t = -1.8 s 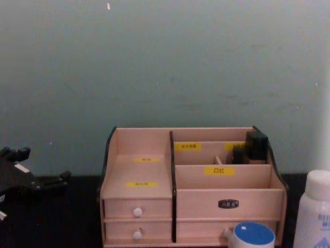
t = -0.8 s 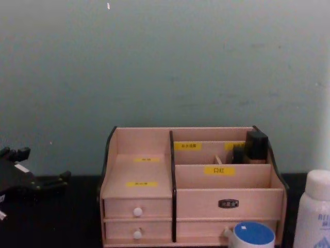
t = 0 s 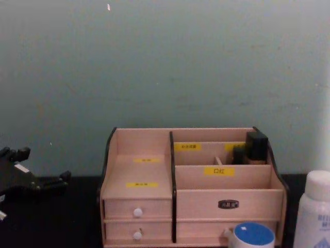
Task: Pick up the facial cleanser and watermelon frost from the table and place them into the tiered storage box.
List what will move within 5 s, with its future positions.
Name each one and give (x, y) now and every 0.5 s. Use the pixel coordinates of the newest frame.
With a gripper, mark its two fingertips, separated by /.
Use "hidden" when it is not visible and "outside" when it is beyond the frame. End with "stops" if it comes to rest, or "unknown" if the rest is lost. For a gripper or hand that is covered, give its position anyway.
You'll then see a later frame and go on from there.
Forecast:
white spray bottle: (315, 233) (315, 233) (315, 233) (315, 233) (315, 233) (315, 233) (315, 233) (315, 233) (317, 222) (308, 185) (294, 142)
robot's right gripper: outside outside (328, 233)/outside (306, 220)/outside (295, 216)/(329, 198) (290, 220)/(324, 202) (291, 220)/(323, 202) (297, 216)/(317, 205) (299, 209)/(319, 198) (306, 168)/(325, 157) (277, 131)/(296, 122)

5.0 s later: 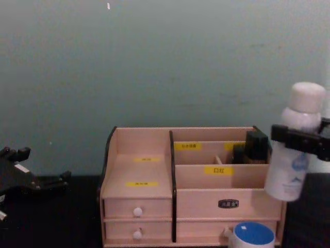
white spray bottle: (294, 142) (254, 120) (228, 111) (214, 113) (209, 118) (207, 127) (206, 138) (206, 143) (204, 146) stops
robot's right gripper: (277, 131)/(296, 122) (238, 111)/(257, 103) (214, 102)/(232, 96) (200, 103)/(219, 99) (195, 107)/(213, 102) (193, 117)/(211, 112) (193, 130)/(211, 125) (192, 135)/(210, 130) (189, 136)/(214, 129) (187, 137)/(217, 129) (197, 115)/(228, 107)

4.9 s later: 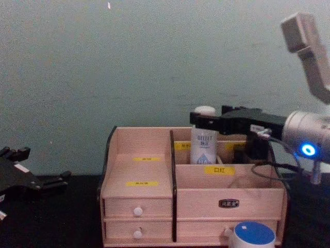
robot's right gripper: (194, 118)/(225, 110) (221, 138)/(251, 126) (247, 197)/(273, 175) (257, 244)/(282, 218) outside/(283, 226) outside/(277, 225) outside/(270, 228) outside/(269, 228) outside/(269, 227) outside/(267, 225) outside/(267, 226)

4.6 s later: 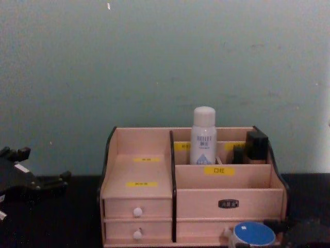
cream jar with blue lid: (251, 247) (251, 247) (250, 247) (250, 245) (244, 231) (217, 188) (186, 153) (164, 148) (148, 145) (149, 151) (149, 155)
robot's right gripper: outside/(267, 225) outside/(267, 226) (243, 247)/(263, 229) (243, 247)/(262, 229) (241, 231)/(259, 213) (211, 181)/(228, 165) (176, 141)/(195, 129) (149, 136)/(169, 125) (137, 139)/(157, 129) (140, 144)/(160, 135) (139, 149)/(159, 140)

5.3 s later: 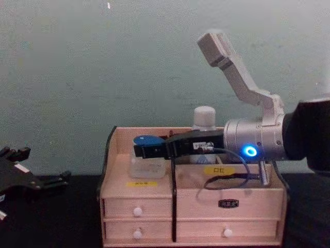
robot's right gripper: (138, 150)/(159, 142) (138, 151)/(159, 141) (135, 153)/(163, 140) (135, 134)/(164, 123) (177, 89)/(208, 81) (259, 79)/(295, 73) (293, 109)/outside (293, 140)/outside (289, 147)/(328, 140) stops

